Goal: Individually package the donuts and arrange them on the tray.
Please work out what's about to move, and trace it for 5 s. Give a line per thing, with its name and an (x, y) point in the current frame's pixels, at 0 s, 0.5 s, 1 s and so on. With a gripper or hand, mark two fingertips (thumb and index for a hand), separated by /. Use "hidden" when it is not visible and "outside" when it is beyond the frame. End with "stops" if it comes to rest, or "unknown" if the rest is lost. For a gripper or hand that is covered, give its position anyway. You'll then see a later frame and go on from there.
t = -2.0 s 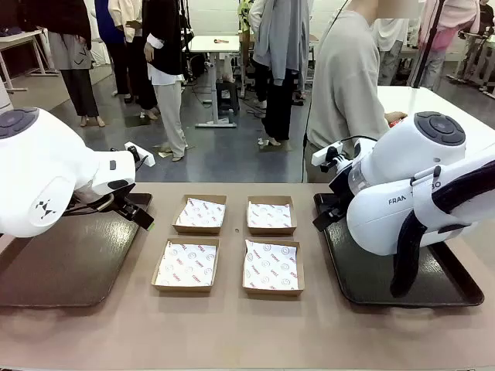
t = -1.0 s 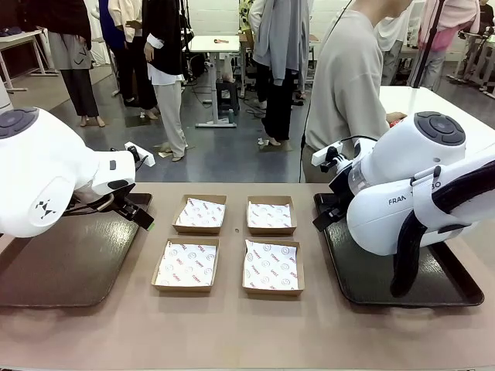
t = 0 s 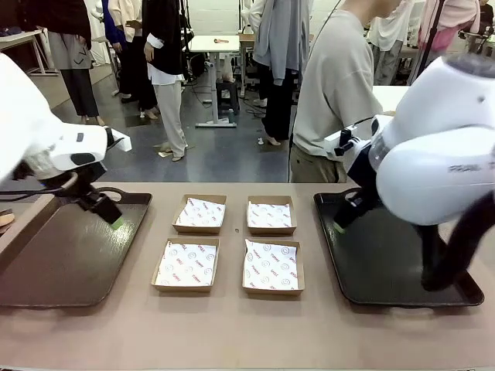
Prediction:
red glazed donut: hidden (362, 116) (351, 115) (328, 117) (283, 120) (260, 126) (260, 134) (258, 138) (250, 140) stops
dark donut with pink and white sprinkles: hidden (364, 124) (342, 122) (302, 120) (254, 119) (228, 122) (226, 130) (221, 134) (212, 137) stops
yellow frosted donut: hidden (394, 125) (370, 127) (319, 130) (259, 130) (226, 134) (221, 144) (216, 150) (208, 154) stops
chocolate donut with nut topping: hidden (391, 117) (377, 119) (345, 126) (288, 131) (257, 137) (256, 147) (254, 153) (247, 156) stops
small black serving tray: hidden (377, 124) (362, 126) (326, 128) (272, 130) (242, 134) (239, 144) (235, 149) (227, 152) stops
hand on the left: outside (381, 128)/(379, 134) (355, 133)/(348, 137) (294, 134)/(284, 134) (231, 130)/(225, 130) (196, 132)/(196, 133) (189, 141)/(191, 141) (181, 147)/(182, 146) (171, 151)/(173, 151) stops
hand on the right: outside (371, 111)/(376, 109) (369, 113)/(375, 111) (358, 121)/(364, 120) (310, 129)/(315, 130) (285, 137)/(291, 139) (286, 147)/(293, 149) (286, 152)/(293, 154) (281, 154)/(287, 155) stops
robot's left gripper: (116, 226)/(90, 208) (88, 245)/(63, 226) (89, 245)/(64, 226) (93, 230)/(80, 235) (32, 176)/(43, 216) outside/(5, 226) outside stops
robot's right gripper: (368, 208)/(340, 228) (407, 227)/(377, 248) (404, 227)/(374, 249) (402, 210)/(378, 203) (466, 193)/(481, 151) outside outside stops

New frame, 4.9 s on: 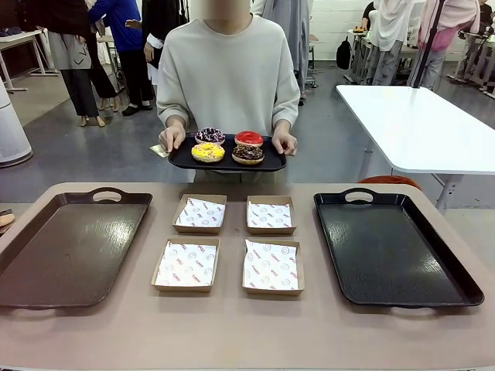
red glazed donut: (248, 139) (256, 138) (263, 137) (265, 136) stops
dark donut with pink and white sprinkles: (210, 137) (218, 136) (225, 134) stops
yellow frosted donut: (207, 152) (216, 151) (223, 150) (225, 148) stops
chocolate donut with nut topping: (248, 155) (256, 153) (262, 152) (264, 151) stops
small black serving tray: (227, 152) (236, 151) (243, 149) stops
hand on the left: (169, 151)/(171, 150) (178, 149)/(180, 148) (186, 147)/(187, 147) (187, 146)/(189, 146) stops
hand on the right: (281, 152)/(287, 154) (288, 151)/(295, 153) (295, 151)/(301, 152) (296, 150)/(302, 151) stops
robot's right gripper: outside outside outside outside (460, 242)/(429, 212) (367, 218)/(328, 202) (329, 240)/(291, 232) (322, 244)/(283, 239) (322, 245)/(283, 239) (322, 260)/(284, 255) (320, 274)/(283, 270)

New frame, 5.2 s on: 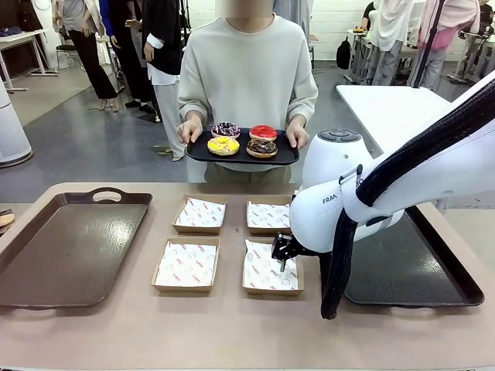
red glazed donut: (262, 133) (262, 134) (262, 134) (262, 134) (263, 133) (265, 133) (263, 132) (262, 130) (255, 115) (260, 134) (267, 161)
dark donut with pink and white sprinkles: (225, 131) (224, 131) (225, 131) (225, 131) (226, 131) (226, 132) (225, 134) (225, 137) (226, 140) stops
yellow frosted donut: (224, 145) (222, 145) (222, 145) (223, 145) (224, 146) (224, 147) (224, 150) (224, 153) (225, 157) (227, 158) (230, 158)
small black serving tray: (243, 145) (242, 145) (242, 145) (242, 145) (243, 145) (244, 146) (244, 149) (244, 151) (245, 153) (247, 154) (250, 155)
paper-lined cardboard box: (273, 267) (273, 267) (274, 267) (275, 267) (277, 256) (277, 196) (274, 180) (270, 165) (270, 159) stops
hand on the left: (186, 142)/(188, 144) (186, 142)/(187, 143) (186, 141)/(187, 143) (186, 141)/(187, 143) (186, 143)/(188, 144) (196, 140)/(186, 148) (221, 137)/(222, 142) (247, 135)/(257, 136) (245, 121)/(265, 115) (244, 134)/(266, 126) (249, 151)/(270, 144)
robot's right gripper: (320, 273)/(282, 268) (302, 272)/(293, 271) (300, 267)/(299, 267) (300, 267)/(299, 267) (306, 247)/(305, 247) (306, 184)/(306, 183) (297, 157)/(297, 157) (298, 153)/(297, 153) stops

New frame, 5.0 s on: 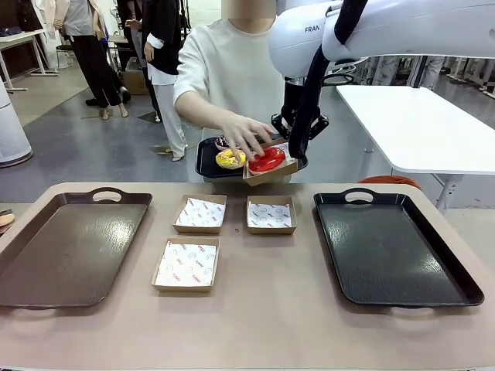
red glazed donut: (267, 161) (267, 161) (276, 158) (312, 163) (354, 186) (364, 209) (367, 216) (367, 214) (367, 214) (367, 217) (375, 241)
dark donut with pink and white sprinkles: (227, 142) (225, 141) (218, 141) (218, 138) (223, 135) (229, 133) stops
yellow frosted donut: (230, 158) (226, 157) (219, 156) (219, 154) (224, 149) (230, 147) stops
chocolate donut with nut topping: hidden hidden hidden (258, 153) (264, 150) (269, 148) stops
small black serving tray: (250, 155) (246, 155) (238, 154) (238, 152) (244, 148) (250, 146) stops
paper-lined cardboard box: (270, 161) (270, 161) (279, 158) (317, 162) (361, 184) (372, 207) (376, 214) (375, 212) (375, 212) (376, 215) (382, 239)
hand on the left: (249, 151)/(270, 144) (202, 139)/(194, 149) (186, 148)/(181, 155) (185, 145)/(180, 151) (190, 141)/(186, 146) (196, 138)/(192, 145) stops
hand on the right: outside outside outside (286, 141)/(292, 146) (295, 144)/(300, 147) (301, 143)/(306, 146) stops
robot's left gripper: outside outside outside (27, 182)/(4, 217) (96, 178)/(57, 200) (154, 199)/(114, 211) (173, 236)/(134, 241) (181, 257)/(142, 257) (179, 258)/(141, 257) stops
robot's right gripper: (297, 152)/(296, 152) (297, 152)/(296, 152) (298, 151)/(297, 151) (349, 149)/(349, 149) (387, 178)/(387, 178) (398, 205)/(397, 205) (399, 209)/(398, 208) (399, 208)/(398, 208) (399, 208)/(398, 208) (399, 209)/(398, 209) (408, 234)/(408, 234)

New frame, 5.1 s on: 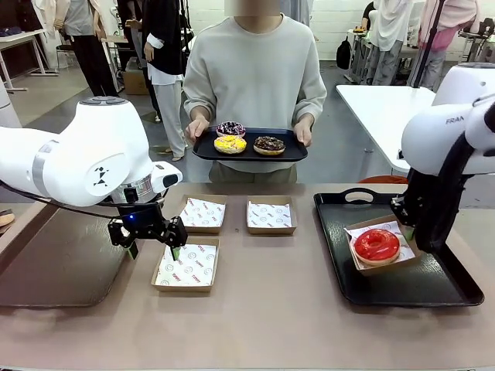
red glazed donut: (377, 247) (377, 253) (374, 254) (372, 254) (370, 255) (368, 255) (373, 260) stops
paper-lined cardboard box: (384, 244) (384, 250) (381, 251) (379, 251) (377, 252) (375, 252) (379, 258) stops
paper-lined cardboard box: (186, 264) (186, 264) (186, 264) (186, 264) (186, 264) (186, 264) (186, 264) (186, 263) (184, 247) (181, 211) (188, 183)
hand on the left: (196, 135)/(193, 143) (197, 136)/(193, 143) (198, 137)/(193, 144) (198, 137)/(193, 144) (197, 137)/(192, 144) (196, 137)/(192, 144) (196, 137)/(192, 144) (197, 137)/(193, 143) (198, 136)/(193, 142) (199, 132)/(193, 140) (215, 117)/(208, 129)
robot's left gripper: (176, 257)/(137, 256) (177, 259)/(138, 258) (179, 267)/(142, 267) (180, 266)/(143, 266) (180, 267)/(143, 267) (164, 270)/(163, 270) (167, 268)/(161, 268) (164, 266)/(164, 266) (164, 254)/(164, 254) (155, 208)/(154, 208) (164, 179)/(163, 179)
robot's right gripper: (410, 238)/(410, 238) (410, 244)/(410, 244) (407, 246)/(406, 246) (406, 246)/(405, 246) (402, 247)/(402, 246) (408, 247)/(394, 245) (415, 247)/(383, 243) (419, 246)/(380, 240) (423, 230)/(388, 219) (484, 214)/(467, 184) outside

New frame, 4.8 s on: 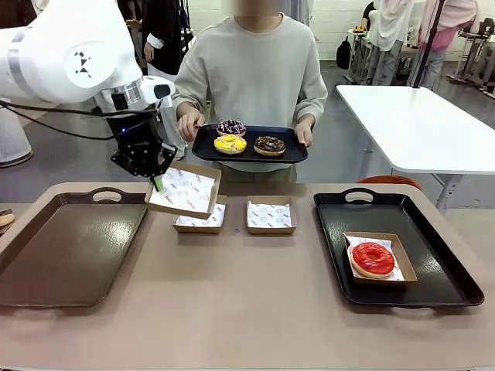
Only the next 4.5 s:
dark donut with pink and white sprinkles: (230, 129) (231, 130) (230, 127) (224, 120) (211, 154) (202, 172) (200, 176) (200, 176) (200, 177) (174, 171)
paper-lined cardboard box: (183, 189) (192, 179) (196, 175) (197, 175) (197, 176) (197, 177) (197, 178) (197, 178) (197, 178) (168, 171)
hand on the left: (200, 126)/(193, 138) (223, 121)/(223, 128) (223, 132)/(238, 131) (222, 122)/(232, 121) (231, 150)/(220, 157) (225, 172)/(215, 179) (216, 132)/(206, 140) (200, 135)/(193, 138) (192, 140)/(186, 142) (189, 140)/(184, 145)
hand on the right: (302, 142)/(308, 146) (301, 143)/(307, 147) (301, 144)/(307, 148) (299, 144)/(306, 148) (301, 144)/(307, 148) (304, 144)/(311, 148) (308, 145)/(314, 148) (299, 145)/(305, 149) (293, 147)/(299, 150) (292, 145)/(298, 148)
robot's left gripper: (159, 188)/(158, 188) (169, 174)/(168, 174) (172, 174)/(172, 174) (173, 173)/(173, 173) (173, 173)/(173, 173) (173, 173)/(173, 173) (173, 173)/(173, 173) (173, 173)/(173, 173) (173, 173)/(173, 173) (148, 167)/(148, 167)
robot's right gripper: outside outside outside outside outside outside outside outside outside (478, 202)/(473, 170)

